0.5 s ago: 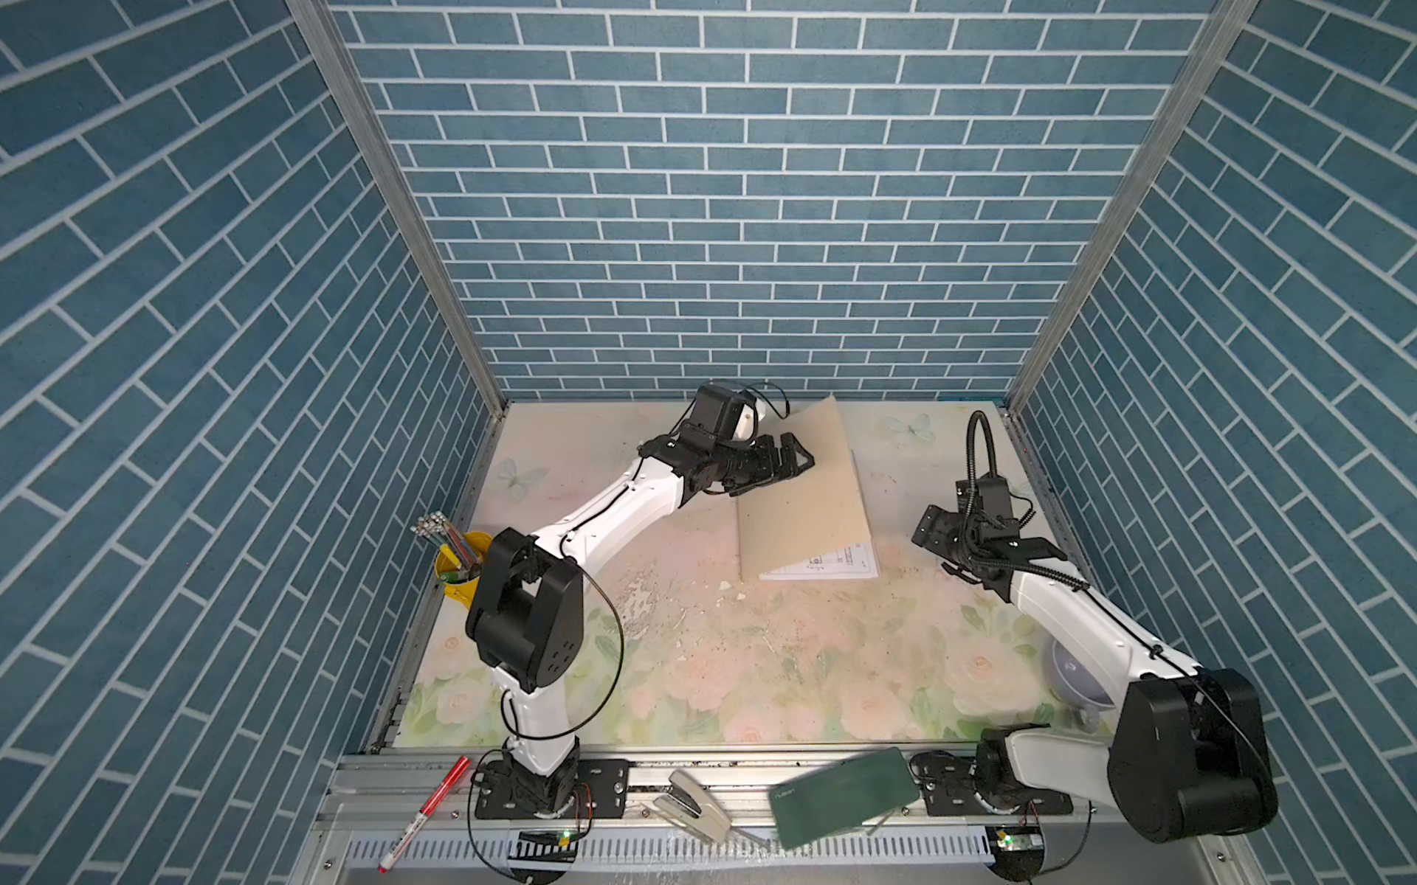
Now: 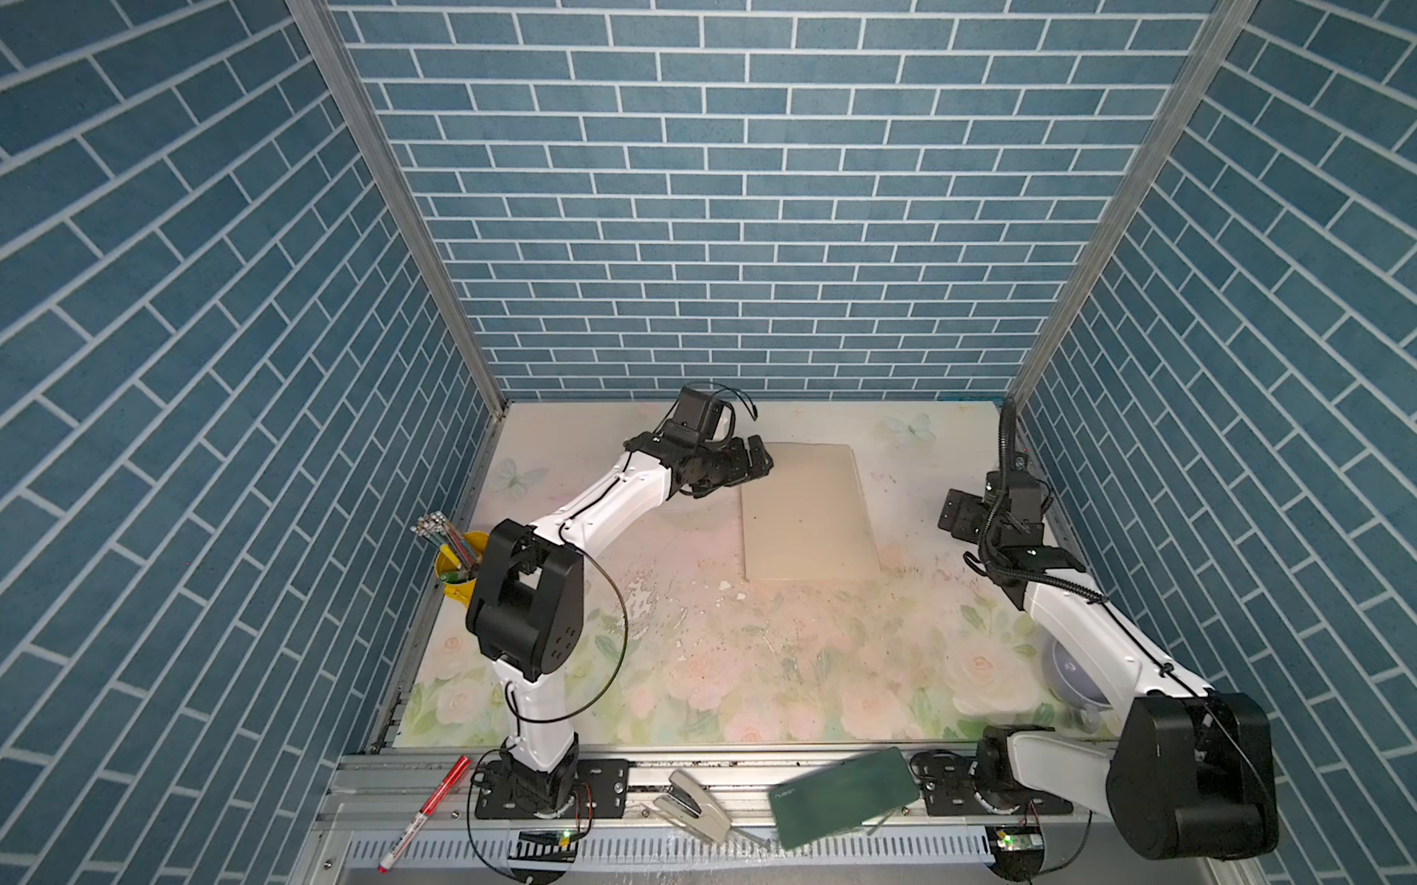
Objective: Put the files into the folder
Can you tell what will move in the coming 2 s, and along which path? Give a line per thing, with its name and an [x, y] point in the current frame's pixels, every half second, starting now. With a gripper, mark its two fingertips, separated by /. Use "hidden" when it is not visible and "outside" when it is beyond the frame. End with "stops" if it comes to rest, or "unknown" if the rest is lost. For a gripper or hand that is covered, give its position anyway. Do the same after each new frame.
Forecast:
robot's left gripper: [727, 479]/[772, 463] [664, 505]/[716, 496] [610, 500]/[665, 499] [534, 521]/[591, 519] [544, 537]/[599, 534]

